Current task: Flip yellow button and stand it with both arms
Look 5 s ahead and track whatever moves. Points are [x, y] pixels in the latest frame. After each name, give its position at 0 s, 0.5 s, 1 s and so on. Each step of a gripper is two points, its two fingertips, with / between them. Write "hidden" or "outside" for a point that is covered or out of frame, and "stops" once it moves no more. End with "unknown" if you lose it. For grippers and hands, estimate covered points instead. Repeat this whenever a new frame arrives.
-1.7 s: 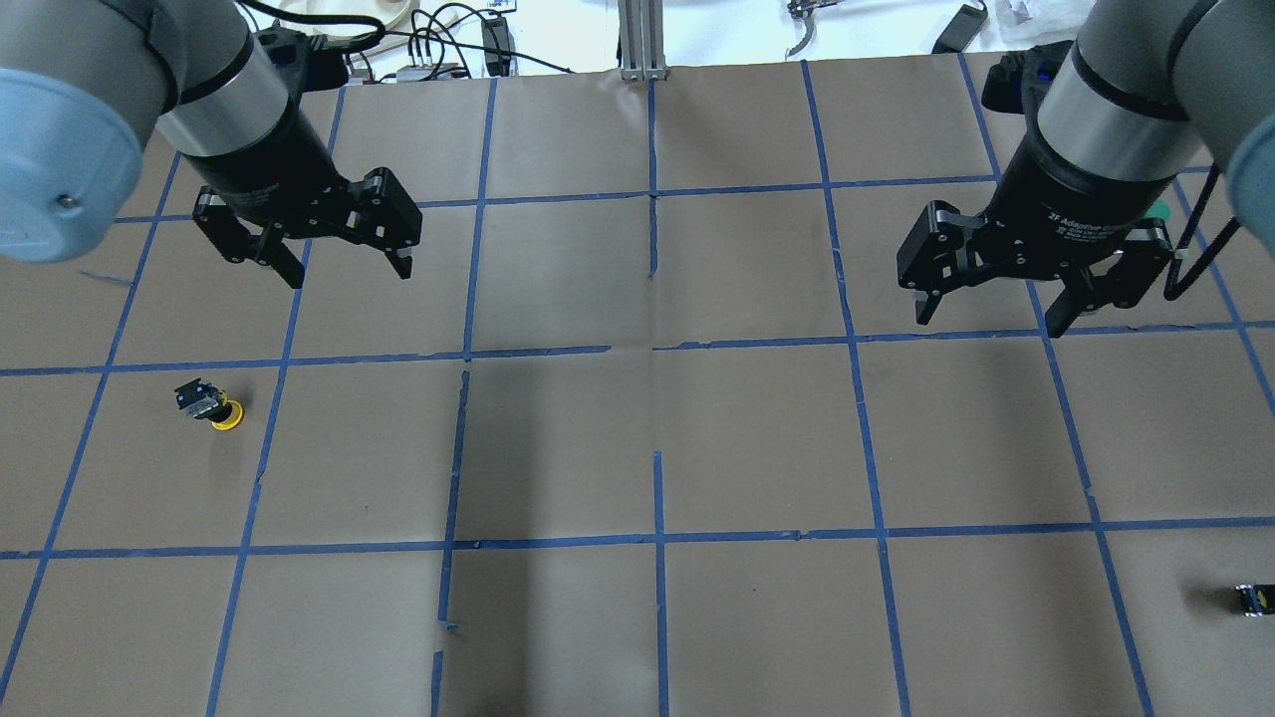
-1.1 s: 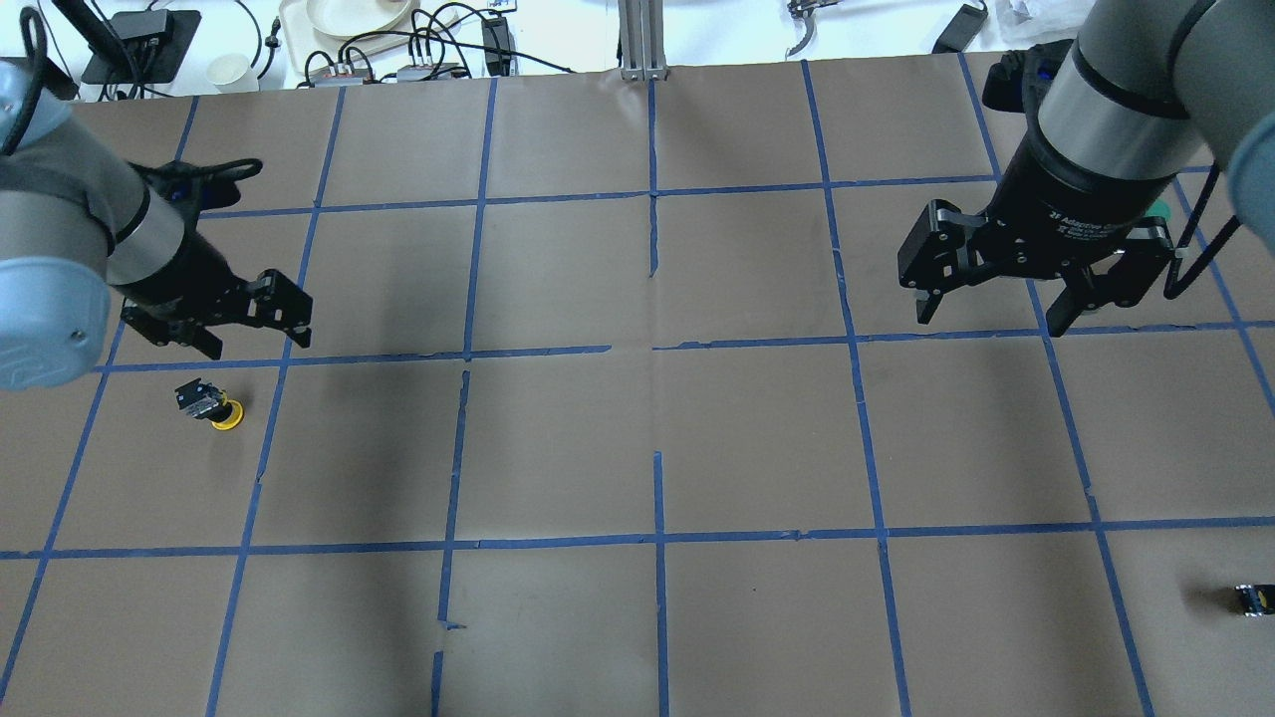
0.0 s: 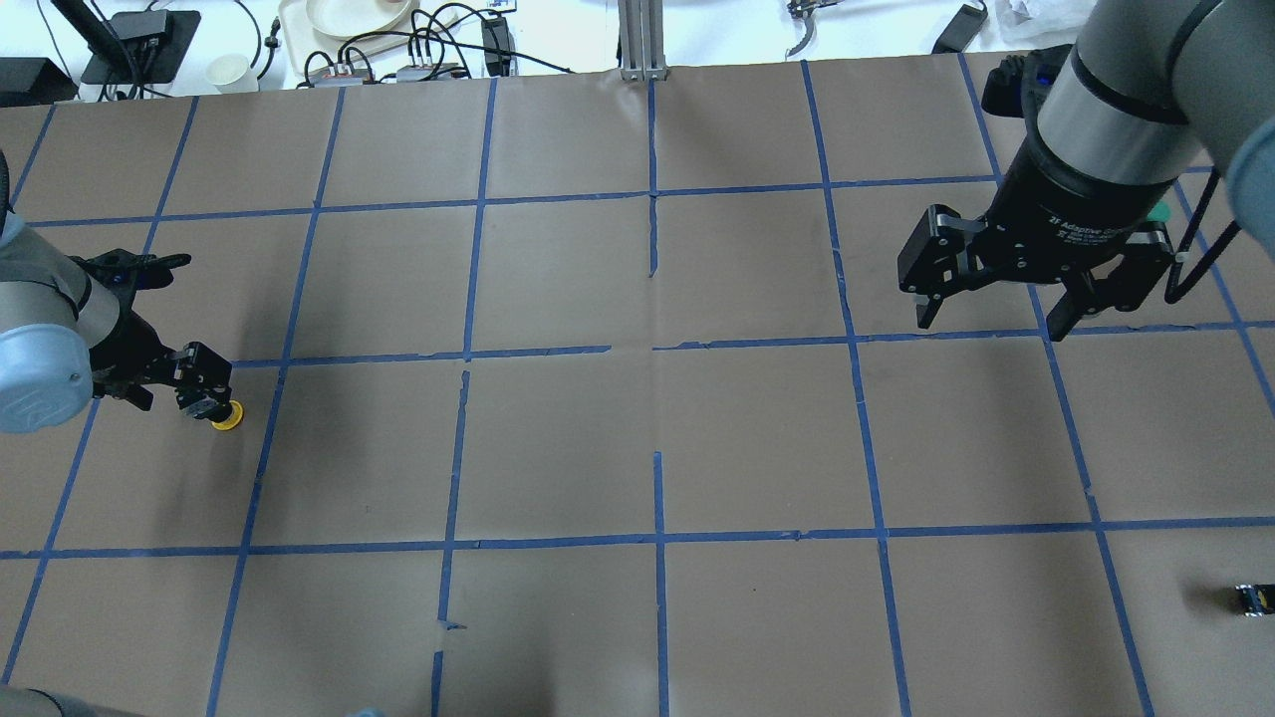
yellow push button: [209, 404] [226, 402] [245, 400] [367, 370] [523, 332] [623, 294] [703, 257] [767, 227] stops
robot's left gripper: [148, 401]/[221, 395] [162, 409]/[217, 405] [213, 403]/[242, 397] [345, 383]/[361, 367] [513, 354]/[518, 330] [680, 301]/[675, 271] [749, 266]/[736, 236] [762, 261]/[747, 231] [762, 261]/[747, 231] [762, 260]/[747, 231] [759, 268]/[730, 209]
robot's right gripper: [927, 319]/[1047, 331] [926, 318]/[1045, 331] [925, 316]/[1044, 329] [912, 306]/[1030, 328] [866, 240]/[960, 312] [812, 185]/[880, 283] [817, 144]/[870, 252] [807, 126]/[854, 240] [779, 155]/[826, 260] [778, 184]/[803, 240] [781, 180]/[803, 230]

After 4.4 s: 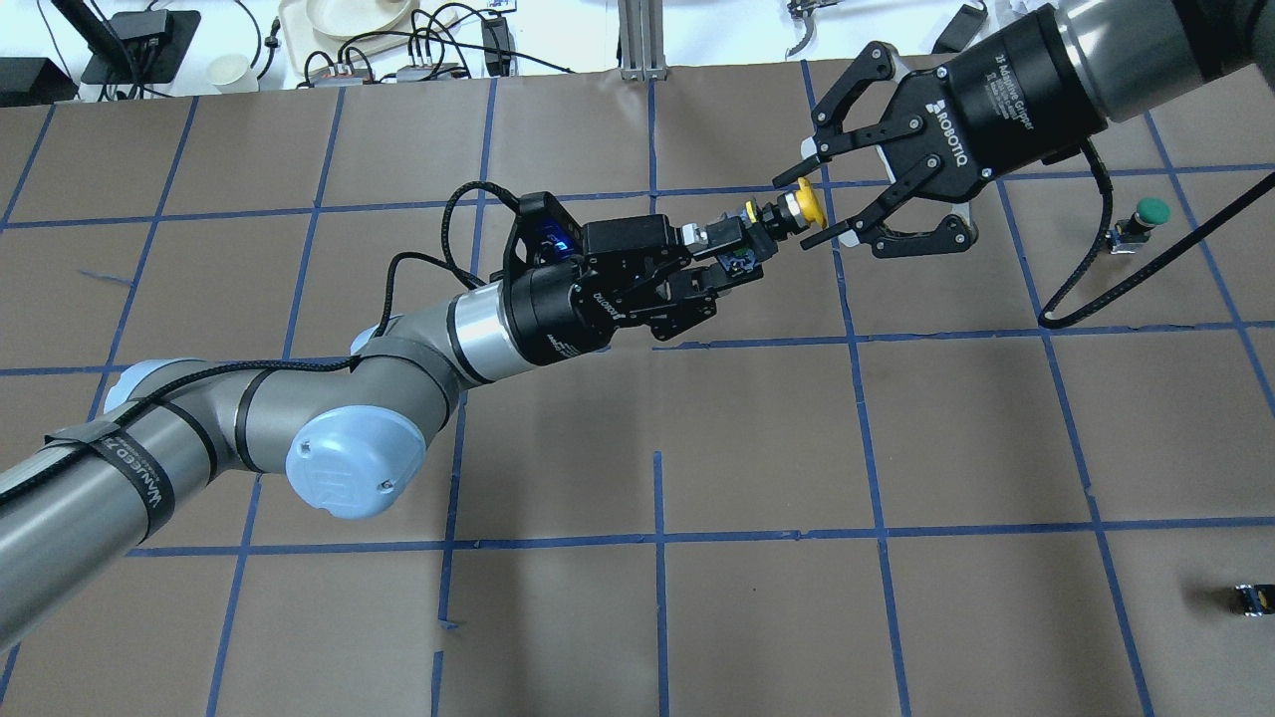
yellow push button: [767, 227] [769, 222] [803, 212] [933, 245] [1050, 280] [1117, 312] [1209, 353] [1227, 363] [1221, 364] [1210, 366] [1199, 369]
robot's left gripper: [762, 261]/[747, 231] [762, 265]/[739, 221] [744, 246]/[732, 161] [667, 216]/[707, 133] [545, 227]/[620, 175] [380, 253]/[477, 233] [331, 254]/[432, 250] [327, 253]/[428, 245] [318, 252]/[419, 240] stops
robot's right gripper: [777, 179]/[808, 247] [779, 182]/[801, 233] [816, 172]/[840, 220] [928, 208]/[963, 243] [1033, 252]/[1075, 259] [1098, 283]/[1136, 281] [1212, 327]/[1256, 331] [1216, 343]/[1260, 353] [1213, 341]/[1254, 355] [1206, 345]/[1245, 361] [1193, 348]/[1230, 366]

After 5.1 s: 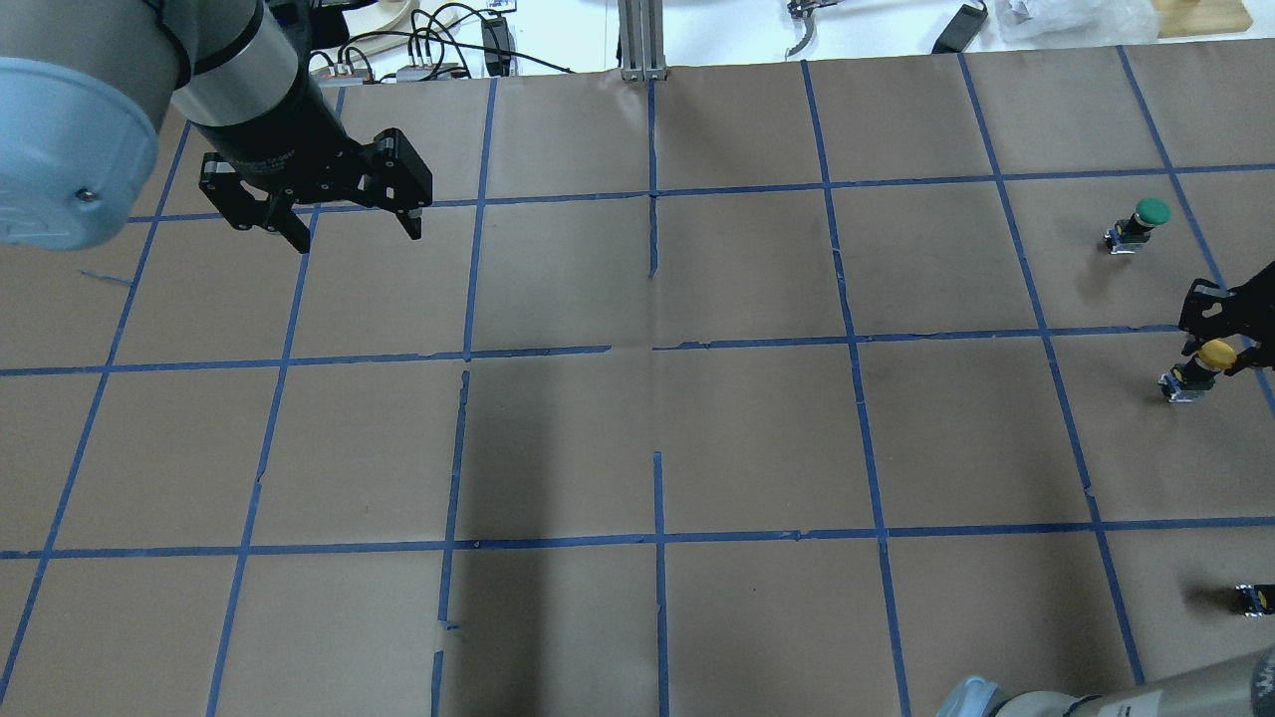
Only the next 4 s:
robot's right gripper: [1192, 350]/[1229, 367] [1181, 349]/[1233, 374] [1179, 341]/[1250, 372] [1188, 313]/outside [1131, 266]/[1250, 285] [983, 292]/[1104, 297] [929, 315]/[1044, 319] [907, 311]/[1021, 312] [906, 310]/[1019, 311]

